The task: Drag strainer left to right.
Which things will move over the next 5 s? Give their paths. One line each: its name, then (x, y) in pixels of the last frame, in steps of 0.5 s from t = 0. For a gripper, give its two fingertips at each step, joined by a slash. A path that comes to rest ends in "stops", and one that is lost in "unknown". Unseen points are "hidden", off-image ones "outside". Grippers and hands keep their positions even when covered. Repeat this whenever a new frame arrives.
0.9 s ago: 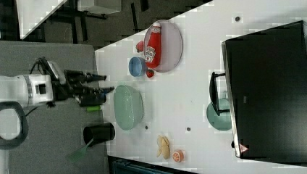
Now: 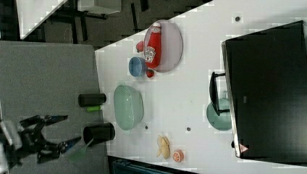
green oval strainer: (128, 107) (128, 107) (128, 107) (129, 107) (130, 107) (132, 106) (137, 101) (146, 100) (156, 100) (170, 101) (180, 101)
robot gripper: (68, 117)/(81, 138) (93, 115)/(99, 133) (113, 109)/(115, 124) (121, 104)/(123, 120) (128, 101)/(131, 118) (135, 98)/(138, 116) (141, 93)/(144, 111) (153, 91)/(155, 110) (167, 90)/(168, 110) (180, 90)/(181, 112) (192, 90)/(192, 114)

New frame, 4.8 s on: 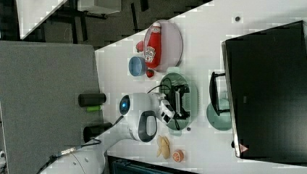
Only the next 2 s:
green oval strainer: (178, 101) (183, 102) stops
robot gripper: (189, 90)/(189, 114) (197, 90)/(198, 114) (171, 94)/(175, 118) (118, 103)/(129, 126) (82, 109)/(97, 131)

